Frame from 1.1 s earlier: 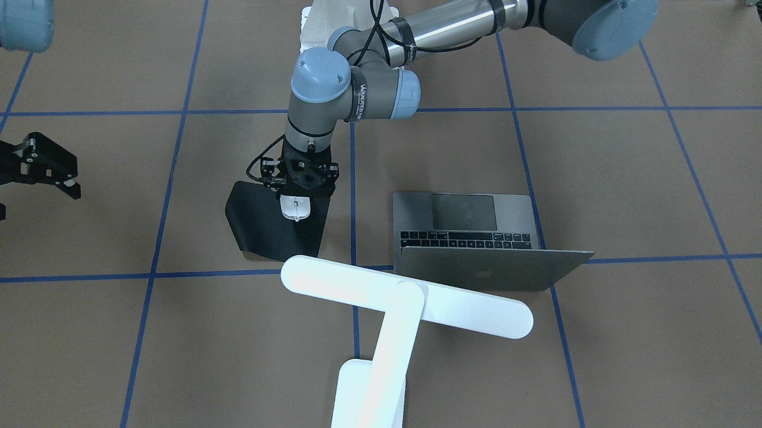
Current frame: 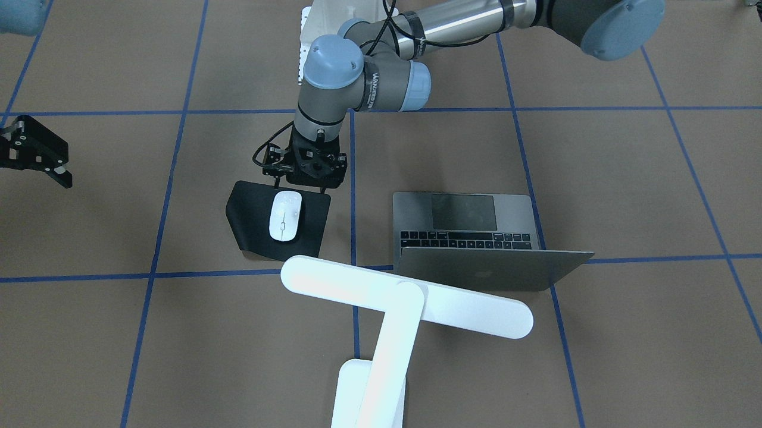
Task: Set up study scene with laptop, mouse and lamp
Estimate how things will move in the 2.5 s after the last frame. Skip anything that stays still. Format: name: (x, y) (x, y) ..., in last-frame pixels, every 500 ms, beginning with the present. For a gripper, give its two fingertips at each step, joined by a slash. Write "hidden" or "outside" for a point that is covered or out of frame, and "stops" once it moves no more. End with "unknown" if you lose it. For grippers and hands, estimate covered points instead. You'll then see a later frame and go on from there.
robot's left gripper: (321, 191)/(280, 187) (392, 159)/(348, 152) (467, 153)/(423, 143) (602, 168)/(556, 156) (746, 171)/(699, 158) outside
robot's right gripper: (67, 184)/outside (26, 187)/outside outside outside outside outside

